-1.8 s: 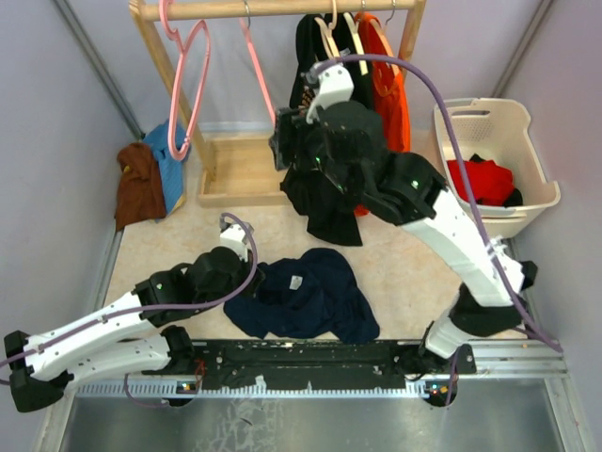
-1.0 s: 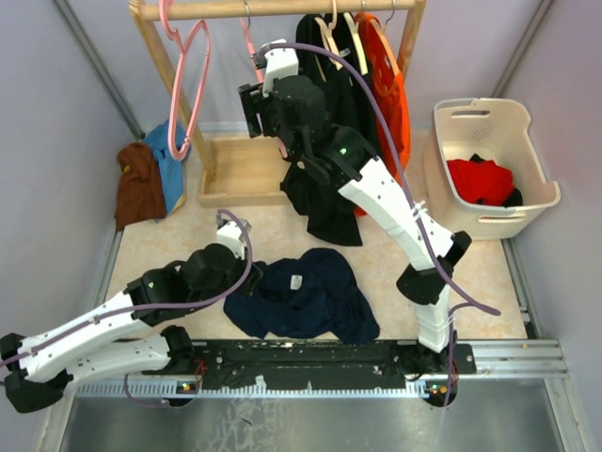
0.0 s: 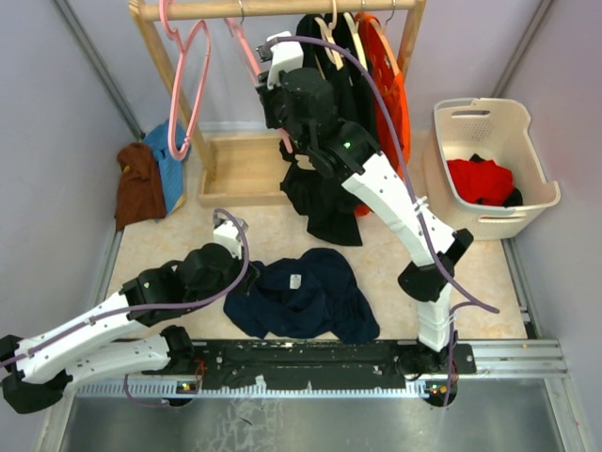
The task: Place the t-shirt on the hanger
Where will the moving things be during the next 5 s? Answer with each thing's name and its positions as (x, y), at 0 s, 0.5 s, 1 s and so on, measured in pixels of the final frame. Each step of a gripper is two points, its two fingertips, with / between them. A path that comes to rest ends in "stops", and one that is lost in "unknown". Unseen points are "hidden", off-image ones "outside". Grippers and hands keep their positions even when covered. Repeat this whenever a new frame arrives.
pink hanger with metal hook: (261, 80) (278, 81) (341, 135) (356, 248) (361, 284) (356, 303) (343, 294) (337, 289) (325, 285) (311, 278) (300, 271)
robot's left gripper: (258, 270)/(258, 270) (258, 270)/(258, 270) (258, 270)/(258, 270) (259, 267)/(259, 267) (259, 266)/(259, 266) (259, 266)/(259, 266) (258, 264)/(258, 264) (259, 260)/(259, 260) (262, 258)/(262, 258) (267, 250)/(267, 250) (273, 242)/(273, 242)
robot's right gripper: (262, 95)/(264, 94) (279, 99)/(281, 98) (365, 166)/(368, 165) (387, 269)/(388, 268) (402, 311)/(403, 310) (385, 315)/(385, 314) (369, 305)/(370, 304) (368, 305)/(368, 304) (359, 303)/(359, 302) (348, 298)/(348, 297) (338, 290)/(338, 289)

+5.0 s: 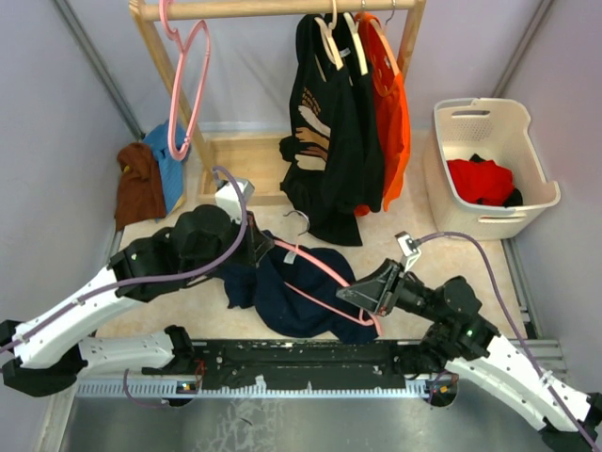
pink hanger with metal hook: (299, 270) (290, 263) (286, 256) (284, 249) (283, 247) (284, 246) (285, 245) (286, 244) (288, 243) stops
navy t-shirt: (295, 290) (295, 286) (292, 280) (286, 272) (283, 268) (283, 266) (283, 265) (284, 265) (285, 264) (289, 264) (290, 266)
robot's left gripper: (274, 242)/(274, 242) (279, 240)/(279, 240) (288, 236)/(288, 236) (295, 232)/(296, 233) (289, 229)/(299, 236) (287, 224)/(297, 233) (297, 222)/(306, 232) (295, 218)/(305, 227) (290, 217)/(301, 226) (300, 217)/(304, 220) (299, 222)/(299, 222)
robot's right gripper: (337, 289)/(337, 289) (327, 281)/(327, 281) (324, 281)/(324, 280) (321, 279)/(321, 278) (321, 280)/(321, 279) (322, 280)/(322, 279) (321, 279)/(321, 278) (321, 278)/(321, 277) (320, 281)/(319, 279) (318, 283)/(318, 282) (317, 286)/(316, 285)

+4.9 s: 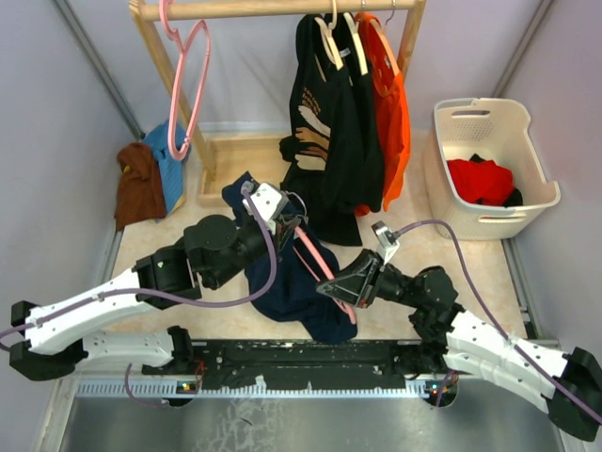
pink hanger with metal hook: (293, 240) (285, 250) (278, 257) (277, 254) (278, 252) (280, 249) (280, 242) (280, 234) (283, 232) (287, 230) (290, 228)
robot's left gripper: (301, 219)/(301, 219) (289, 228)/(289, 228) (278, 230)/(278, 230) (276, 227)/(276, 227) (276, 225)/(276, 225) (277, 224)/(277, 224) (274, 215)/(274, 215) (271, 198)/(271, 198) (279, 195)/(279, 195) (283, 190)/(283, 190) (281, 190)/(281, 190)
robot's right gripper: (317, 285)/(317, 284) (313, 282)/(312, 274) (322, 267)/(329, 262) (317, 277)/(332, 277) (309, 269)/(324, 269) (307, 273)/(318, 273) (315, 279)/(315, 279) (320, 282)/(320, 282) (319, 293)/(319, 293) (320, 300)/(320, 300) (329, 299)/(329, 299)

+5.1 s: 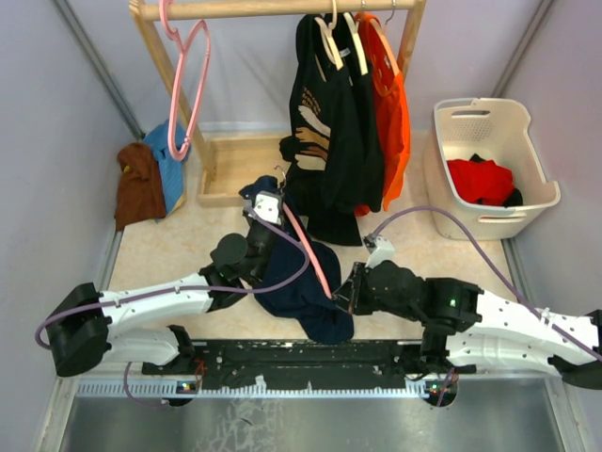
pink hanger with metal hook: (290, 227) (286, 219) (277, 185) (263, 140) (261, 153) (258, 166) (251, 172) (243, 177) (237, 181) (234, 185) (235, 187)
navy t-shirt: (294, 266) (295, 262) (296, 246) (290, 214) (287, 220) (285, 226) (284, 231) (284, 239) (282, 244) stops
robot's left gripper: (280, 191)/(280, 191) (277, 189)/(277, 189) (274, 160)/(274, 160) (258, 105)/(258, 105) (259, 142)/(259, 142) (252, 144)/(252, 144) (245, 143)/(245, 143) (236, 152)/(236, 152) (233, 156)/(233, 156) (224, 158)/(224, 158) (226, 160)/(226, 160)
robot's right gripper: (330, 298)/(330, 298) (330, 289)/(330, 289) (316, 245)/(316, 245) (315, 173)/(315, 173) (304, 195)/(304, 195) (307, 210)/(307, 210) (275, 201)/(276, 200) (256, 229)/(268, 222) (246, 263)/(265, 248) (276, 273)/(297, 254) (320, 241)/(321, 241)

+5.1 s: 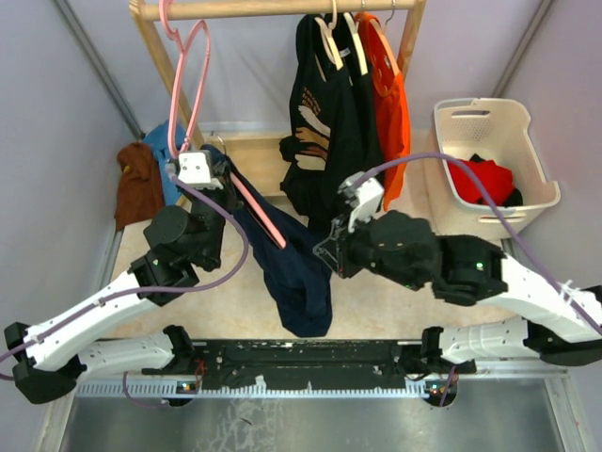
pink hanger with metal hook: (235, 187) (244, 190) (254, 197) (258, 201) (261, 203) (261, 203) (262, 203) (262, 204) (262, 207) (270, 210) (315, 214)
navy t-shirt: (279, 245) (284, 249) (287, 254) (287, 258) (289, 261) (290, 261) (290, 261) (291, 261) (291, 264) (302, 270) (338, 273)
robot's left gripper: (227, 161)/(227, 161) (237, 163)/(237, 163) (255, 177)/(255, 177) (262, 183)/(262, 183) (259, 184)/(259, 184) (259, 184)/(259, 184) (259, 184)/(259, 184) (260, 184)/(260, 184) (254, 181)/(266, 183) (251, 178)/(267, 182) (192, 179)/(212, 180)
robot's right gripper: (314, 248)/(315, 248) (294, 246)/(305, 238) (266, 224)/(280, 215) (271, 232)/(285, 222) (278, 230)/(291, 221) (280, 227)/(297, 217) (283, 223)/(297, 215) (278, 227)/(284, 223) (285, 229)/(286, 228) (299, 228)/(301, 227) (358, 213)/(360, 212)

